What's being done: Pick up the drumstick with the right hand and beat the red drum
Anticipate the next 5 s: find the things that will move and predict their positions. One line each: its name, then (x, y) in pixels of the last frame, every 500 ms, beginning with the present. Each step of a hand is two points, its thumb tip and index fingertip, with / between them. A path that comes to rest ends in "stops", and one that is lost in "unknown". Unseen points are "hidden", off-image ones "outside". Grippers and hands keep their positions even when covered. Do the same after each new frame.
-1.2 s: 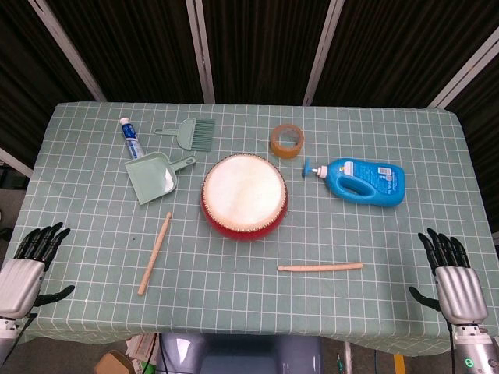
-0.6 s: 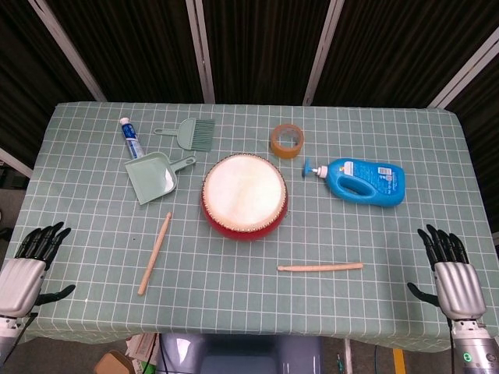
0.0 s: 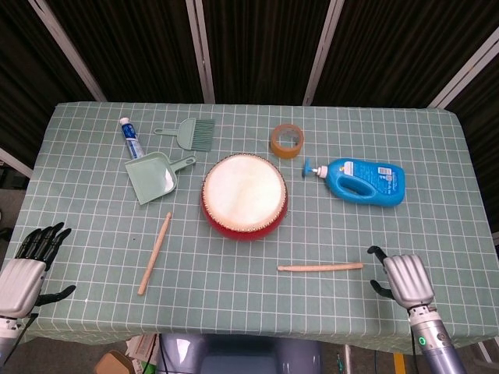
wooden drumstick: (320, 267) (320, 267) (320, 267) (320, 267) (320, 267) (320, 268) (320, 253) (331, 219) (328, 183) (321, 148) (299, 206)
right robot hand: (371, 281)/(369, 251) (349, 277)/(349, 261) (342, 274)/(341, 259) (341, 270)/(340, 260) (341, 269)/(340, 262) (342, 269)/(341, 263) (343, 256)/(343, 248) (354, 227)/(356, 218) (346, 200)/(349, 191) (334, 175)/(338, 165) (321, 213)/(323, 204)

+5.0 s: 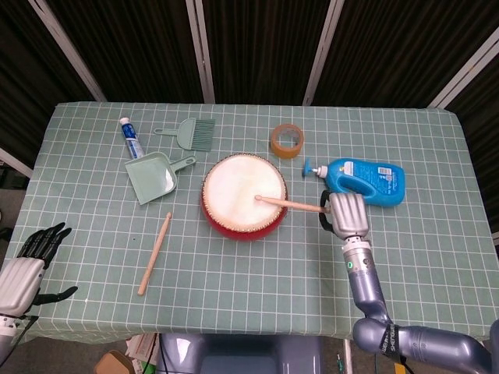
wooden drumstick: (299, 206) (288, 198) (307, 166) (309, 151) (297, 194) (296, 208) (312, 219) (336, 243) (340, 259) (342, 255) (342, 249)
right robot hand: (321, 213)/(323, 204) (314, 203)/(315, 195) (324, 183)/(327, 175) (322, 174)/(326, 165) (321, 199)/(320, 190) (324, 209)/(323, 200) (339, 221)/(339, 213) (360, 247)/(360, 239) (363, 262)/(363, 254) (366, 260)/(364, 240) (379, 257)/(380, 216)

